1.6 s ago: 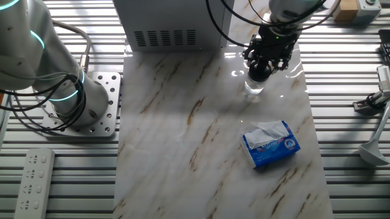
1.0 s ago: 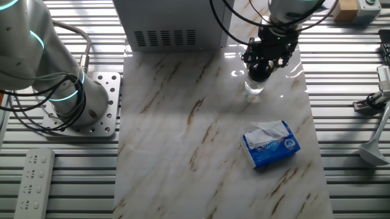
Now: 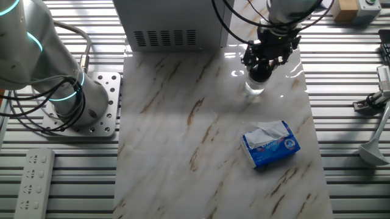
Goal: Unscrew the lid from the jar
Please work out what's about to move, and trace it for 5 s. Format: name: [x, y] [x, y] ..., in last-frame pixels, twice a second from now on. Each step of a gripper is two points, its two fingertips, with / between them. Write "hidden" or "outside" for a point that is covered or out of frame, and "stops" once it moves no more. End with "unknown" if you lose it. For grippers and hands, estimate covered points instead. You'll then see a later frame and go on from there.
gripper: [250, 69]/[271, 68] [248, 68]/[274, 68] [248, 65]/[274, 70] [249, 61]/[273, 74] [251, 59]/[271, 76] [253, 59]/[269, 78] [254, 62]/[267, 78] [254, 63]/[267, 77] [252, 64]/[268, 76] [251, 65]/[269, 75] [251, 66]/[270, 74]

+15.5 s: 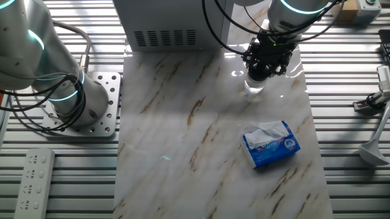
gripper: [250, 67]/[269, 75] [250, 67]/[269, 75] [250, 67]/[269, 75] [250, 67]/[269, 75] [250, 67]/[269, 75] [249, 65]/[271, 75] [249, 62]/[270, 77] [251, 60]/[268, 79] [254, 58]/[266, 80] [256, 60]/[262, 80] [257, 60]/[261, 80]

